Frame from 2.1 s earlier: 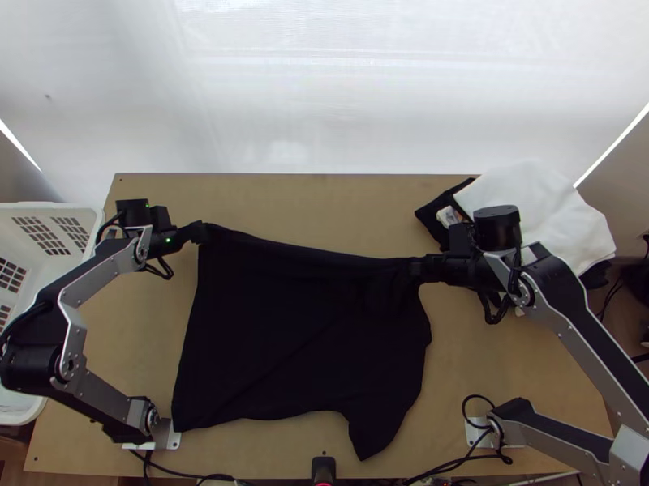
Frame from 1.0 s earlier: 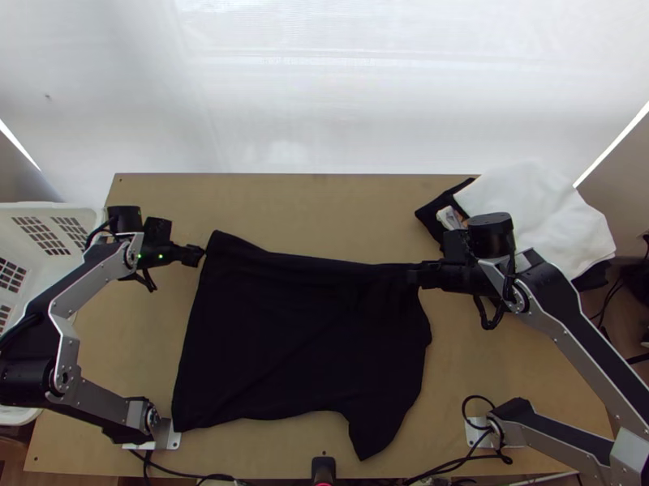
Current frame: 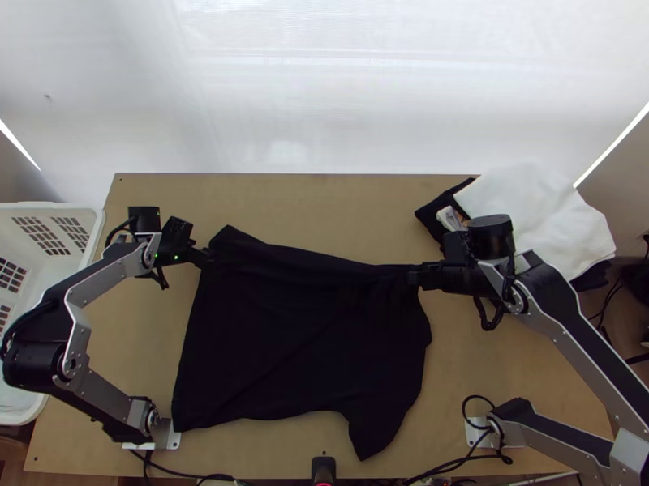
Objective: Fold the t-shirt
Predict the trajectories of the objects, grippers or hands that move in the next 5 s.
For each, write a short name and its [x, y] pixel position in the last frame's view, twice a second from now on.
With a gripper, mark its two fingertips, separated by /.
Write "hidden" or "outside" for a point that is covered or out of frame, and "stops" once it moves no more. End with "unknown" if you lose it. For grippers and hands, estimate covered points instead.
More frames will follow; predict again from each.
black t-shirt: [301, 338] [301, 337] [301, 325] [305, 269] [330, 221] [343, 220] [340, 288] [337, 356] [329, 301] [329, 304] [329, 313]
robot's left gripper: [195, 244]/[219, 256] [202, 242]/[218, 250] [200, 228]/[200, 228] [117, 131]/[117, 131] outside outside [144, 273]/[144, 273] [185, 264]/[185, 264] [186, 218]/[186, 218] [192, 223]/[192, 223] [198, 250]/[198, 250]
robot's right gripper: [405, 273]/[406, 273] [407, 273]/[408, 273] [414, 261]/[415, 261] [455, 171]/[456, 171] [554, 95]/[554, 96] [647, 196]/[647, 196] [495, 250]/[496, 250] [445, 239]/[446, 240] [433, 204]/[434, 204] [428, 212]/[429, 212] [426, 238]/[427, 238]

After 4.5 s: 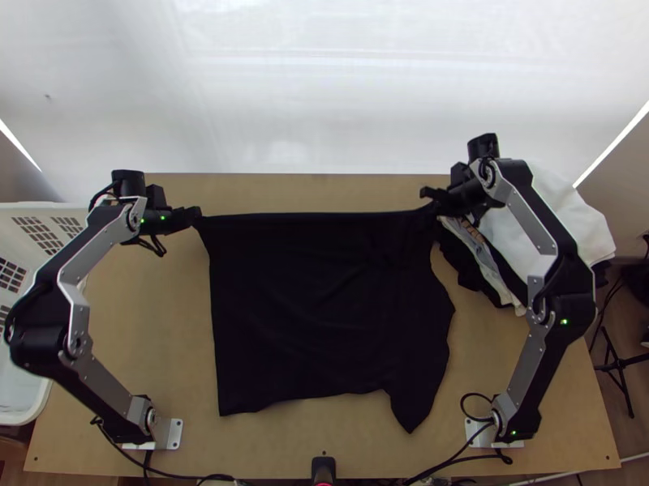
black t-shirt: [329, 304] [329, 313] [329, 322] stops
robot's left gripper: [192, 223]/[192, 223] [198, 250]/[198, 250] [202, 270]/[202, 270] [192, 276]/[208, 277] [181, 271]/[208, 275] [190, 279]/[218, 284] [194, 294]/[222, 301] [198, 357]/[219, 379] [207, 383]/[218, 414] [213, 391]/[221, 423] [231, 396]/[235, 410]
robot's right gripper: [428, 212]/[429, 212] [426, 238]/[427, 238] [429, 256]/[430, 256] [427, 257]/[436, 258] [443, 306]/[466, 310] [436, 365]/[448, 367] [430, 375]/[447, 377] [432, 372]/[432, 372] [431, 367]/[431, 367] stops

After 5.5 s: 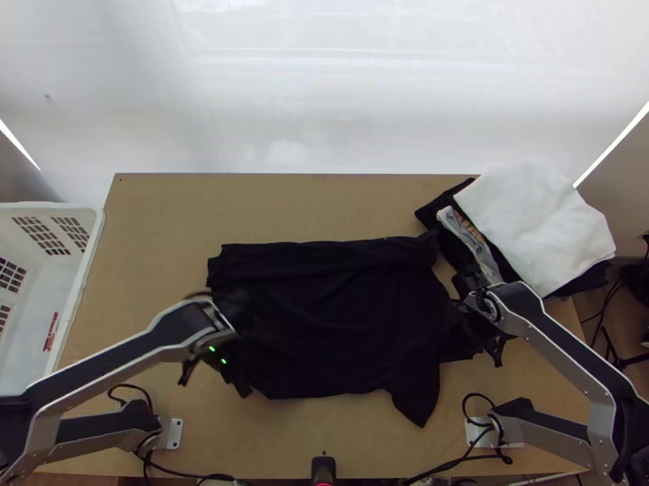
black t-shirt: [331, 319] [335, 306] [333, 293] [331, 281] [329, 273] stops
robot's left gripper: [241, 376]/[241, 376] [214, 349]/[214, 349] [215, 318]/[215, 318] [218, 271]/[218, 271] [218, 269]/[218, 269] [217, 273]/[230, 279] [211, 255]/[239, 265] [182, 276]/[209, 272] [188, 289]/[213, 282] [202, 289]/[223, 281] [206, 286]/[227, 278]
robot's right gripper: [434, 362]/[434, 362] [440, 343]/[440, 343] [436, 300]/[437, 300] [429, 254]/[429, 254] [419, 239]/[419, 239] [415, 235]/[419, 235] [401, 217]/[420, 213] [337, 238]/[355, 233] [328, 249]/[346, 245] [333, 251]/[351, 248] [334, 251]/[351, 248]

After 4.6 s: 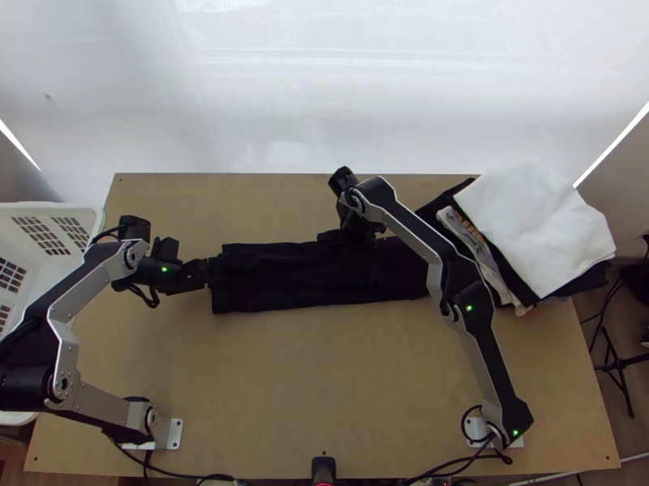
black t-shirt: [329, 272] [329, 272] [329, 272] [328, 272] [294, 272] [250, 272] [273, 268] [298, 264] [308, 264] [313, 265] [315, 266]
robot's left gripper: [203, 288]/[224, 280] [207, 285]/[228, 278] [213, 283]/[235, 278] [238, 279]/[246, 278] [195, 268]/[196, 268] [151, 270]/[152, 270] [230, 242]/[231, 242] [310, 244]/[312, 244] [351, 229]/[379, 237] [309, 205]/[339, 209] [253, 199]/[286, 205]
robot's right gripper: [334, 251]/[352, 248] [334, 251]/[351, 248] [335, 249]/[353, 246] [337, 248]/[355, 245] [360, 234]/[379, 234] [395, 222]/[414, 224] [412, 224]/[432, 227] [431, 229]/[451, 233] [431, 240]/[451, 245] [387, 251]/[413, 256] [351, 246]/[380, 256]

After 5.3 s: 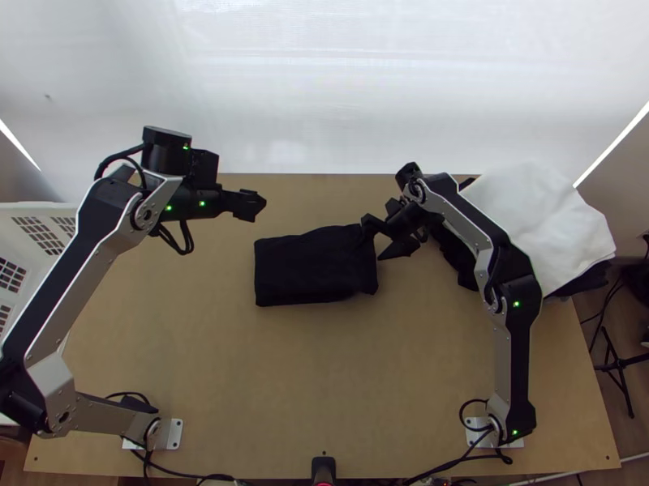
black t-shirt: [315, 266] [304, 269] [321, 244] [398, 177] [493, 147] [525, 173] [542, 211] [561, 226] [561, 224] [558, 224] [551, 224]
robot's left gripper: [234, 198]/[267, 204] [225, 198]/[259, 204] [216, 195]/[251, 199] [217, 195]/[251, 200] [218, 198]/[252, 204] [218, 195]/[252, 201] [217, 193]/[251, 200] [211, 196]/[246, 204] [208, 194]/[242, 202] [196, 189]/[232, 195] [190, 186]/[225, 191]
robot's right gripper: [352, 247]/[378, 260] [321, 268]/[348, 278] [330, 246]/[334, 246] [404, 166]/[408, 168] [508, 130]/[511, 134] [544, 166]/[547, 170] [564, 232]/[568, 235] [576, 255]/[611, 273] [606, 236]/outside [611, 196]/outside [566, 207]/[614, 214]

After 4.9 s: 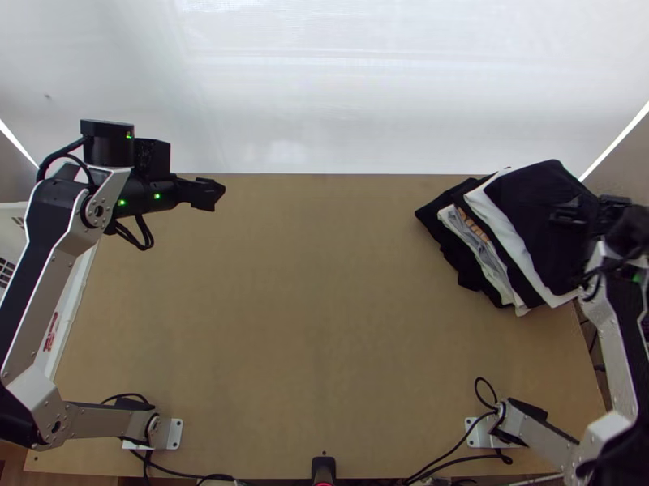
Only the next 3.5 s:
black t-shirt: [554, 224] [540, 227] [540, 224] [547, 225] [553, 227] stops
robot's left gripper: [191, 186]/[226, 191] [185, 187]/[221, 191] [179, 179]/[217, 183] [106, 156]/[155, 157] [44, 248]/[94, 239] [64, 289]/[109, 278] [84, 307]/[124, 293] [89, 315]/[127, 299]
robot's right gripper: [576, 196]/[628, 202] [536, 238]/[575, 249] [554, 198]/[597, 213] [571, 139]/[636, 144] [538, 244]/[602, 243] [488, 278]/[540, 273] [466, 290]/[508, 287] [464, 292]/[505, 289]

